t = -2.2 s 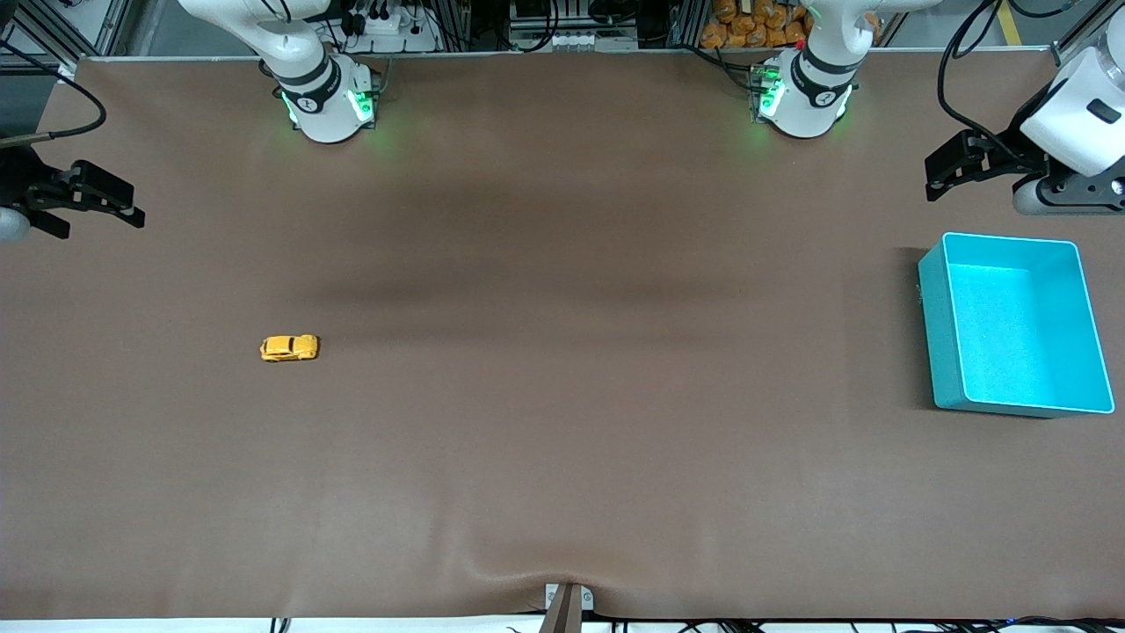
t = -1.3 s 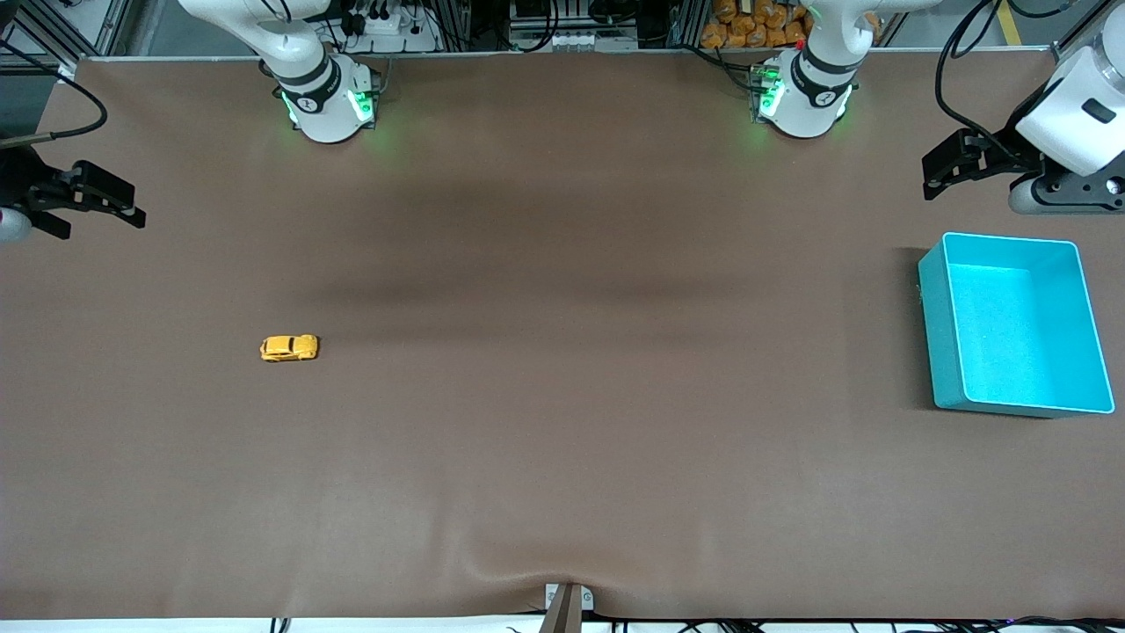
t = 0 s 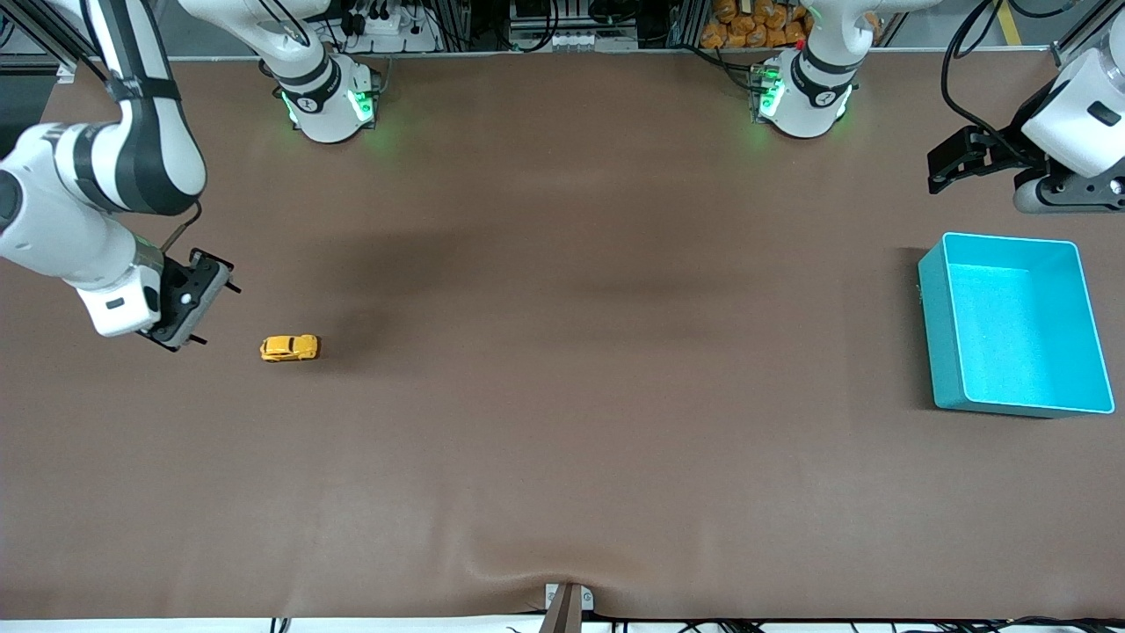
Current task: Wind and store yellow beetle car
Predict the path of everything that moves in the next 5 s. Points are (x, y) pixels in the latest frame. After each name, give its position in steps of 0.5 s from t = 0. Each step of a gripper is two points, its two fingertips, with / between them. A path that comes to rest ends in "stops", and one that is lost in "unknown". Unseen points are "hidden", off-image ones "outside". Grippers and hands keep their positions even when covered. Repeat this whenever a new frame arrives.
robot's right gripper: (203, 339)/(234, 292) (236, 366)/(255, 318) (262, 364)/(273, 321) (274, 368)/(283, 327) (281, 371)/(290, 332) (286, 366)/(292, 337) (288, 361)/(293, 339) (288, 359)/(292, 339) (287, 359)/(291, 339) (277, 359)/(282, 339) (268, 358)/(273, 338)

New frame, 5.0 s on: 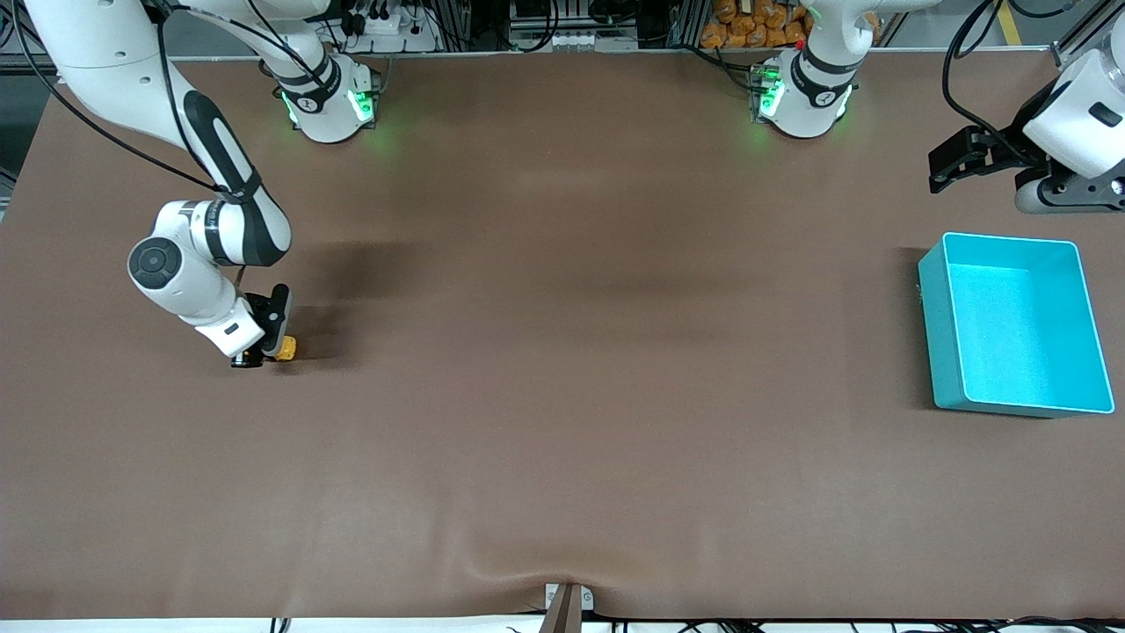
yellow toy beetle car: (269, 348) (251, 348) (237, 348) (225, 348) (212, 348) (209, 348) (209, 348) (198, 349) (185, 350) (180, 350) (170, 351)
robot's right gripper: (268, 358)/(272, 338) (247, 358)/(252, 338) (235, 358)/(239, 338) (220, 359)/(225, 339) (209, 359)/(213, 339) (209, 359)/(213, 339) (209, 359)/(213, 339) (208, 360)/(212, 340) (182, 361)/(185, 341) (181, 361)/(184, 341) (169, 361)/(172, 341)

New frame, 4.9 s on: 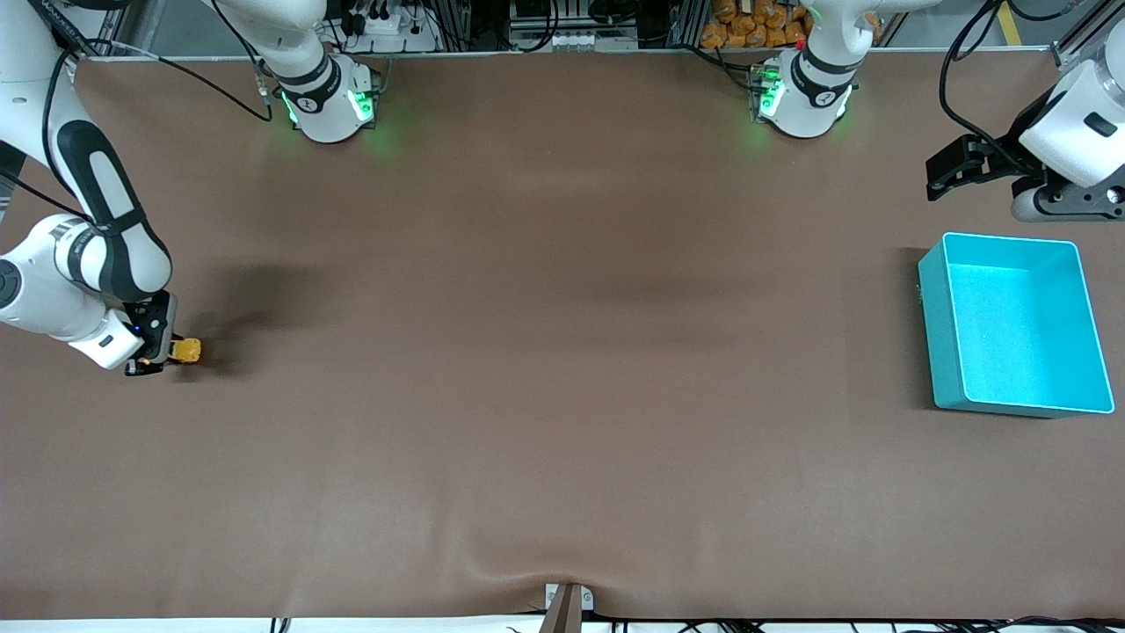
yellow toy beetle car: (174, 350) (162, 351) (152, 350) (147, 348) (144, 348) (236, 352) (539, 346) (698, 333) (784, 320) (870, 306) (881, 304)
robot's left gripper: (933, 194)/(1011, 194) (933, 194)/(1011, 194) (933, 194)/(1011, 194) (933, 194)/(1010, 194) (933, 194)/(1010, 194) (933, 194)/(1010, 194) (933, 195)/(1010, 193) (933, 197)/(1009, 191) (927, 200)/(1002, 193) (918, 243)/(980, 225) (888, 286)/(933, 252)
robot's right gripper: (172, 361)/(176, 341) (162, 361)/(166, 341) (150, 361)/(155, 341) (147, 360)/(152, 338) (144, 361)/(150, 336) (122, 372)/(133, 328) (116, 373)/(127, 328) (117, 374)/(129, 329) (110, 379)/(124, 334) (87, 403)/(112, 353) (89, 432)/(129, 380)

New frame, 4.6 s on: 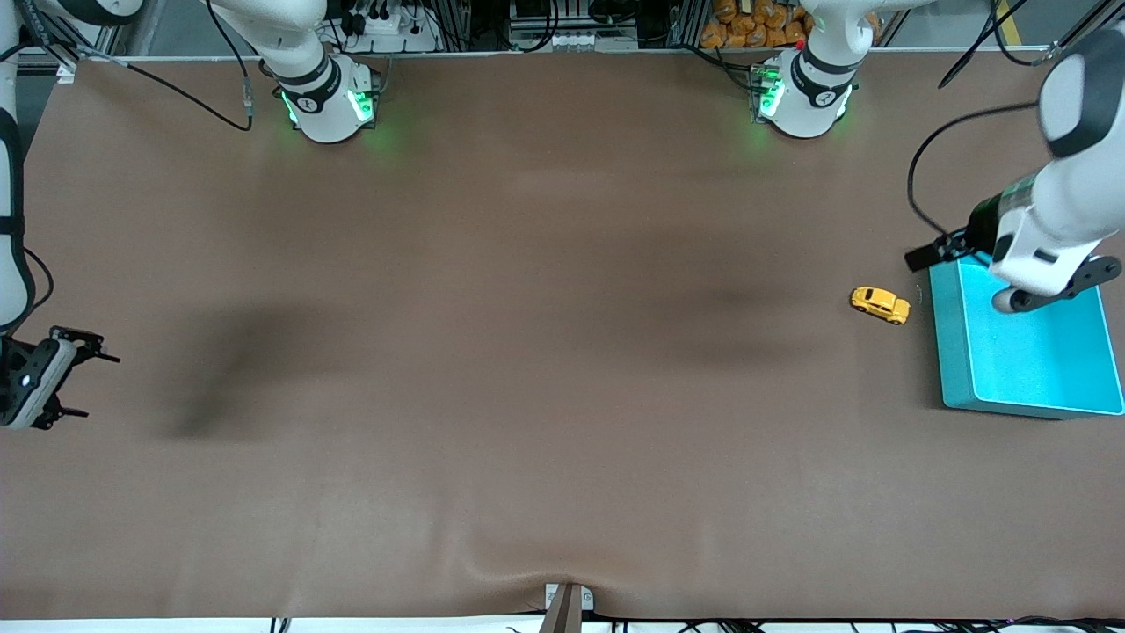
yellow toy beetle car: (881, 304) (881, 304) (881, 304) (881, 304) (881, 304) (881, 304) (881, 304) (881, 304) (877, 308) (898, 306) (973, 299)
robot's left gripper: (912, 262)/(969, 239) (881, 292)/(921, 256) (872, 310)/(904, 271) (881, 313)/(902, 270) (879, 326)/(897, 285) (880, 330)/(896, 290) (876, 329)/(890, 289) (880, 319)/(889, 290) (877, 317)/(883, 297) (896, 317)/(903, 295) (976, 314)/(989, 294)
robot's right gripper: (85, 412)/(114, 362) (89, 436)/(131, 383) (59, 422)/(113, 369) (34, 350)/(101, 305) (43, 258)/(114, 231) (57, 196)/(126, 180) (58, 183)/(128, 172) (57, 187)/(128, 175) (53, 196)/(124, 185) stops

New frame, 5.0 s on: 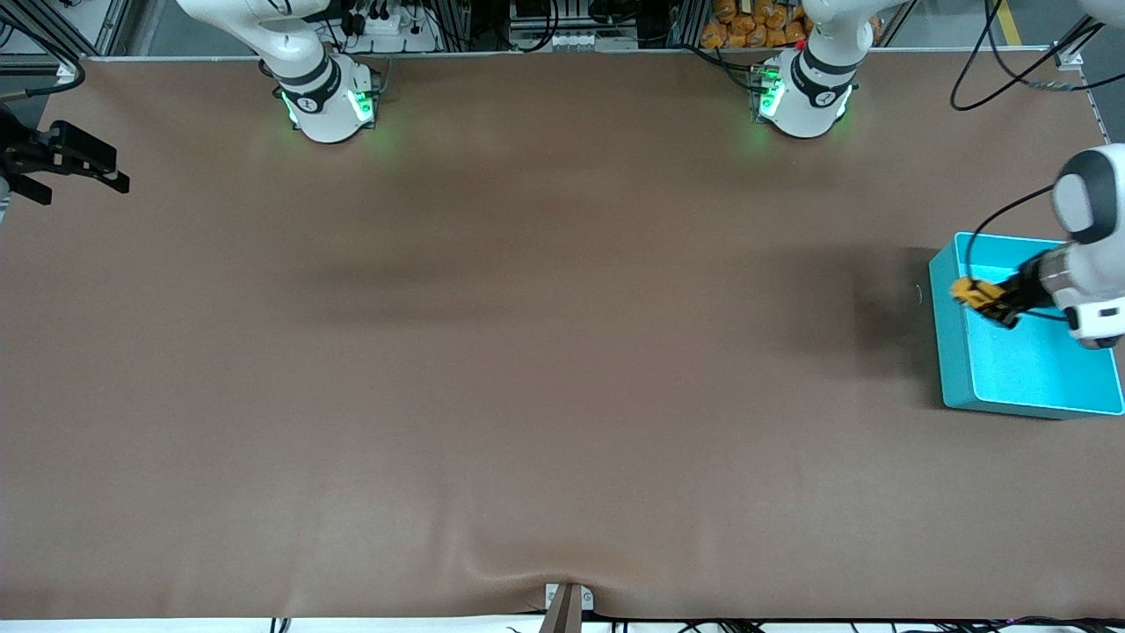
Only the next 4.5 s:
yellow toy beetle car: (979, 299) (1014, 307) (1023, 316) (1004, 325) stops
robot's left gripper: (982, 312)/(996, 293) (1034, 305)/(1058, 294) (1009, 321)/(1033, 315) (994, 328)/(1017, 324) (996, 336)/(1044, 327) (1046, 350)/(1104, 335) (1034, 335)/(1105, 323) (995, 270)/(1076, 265) (915, 209)/(991, 215) unknown

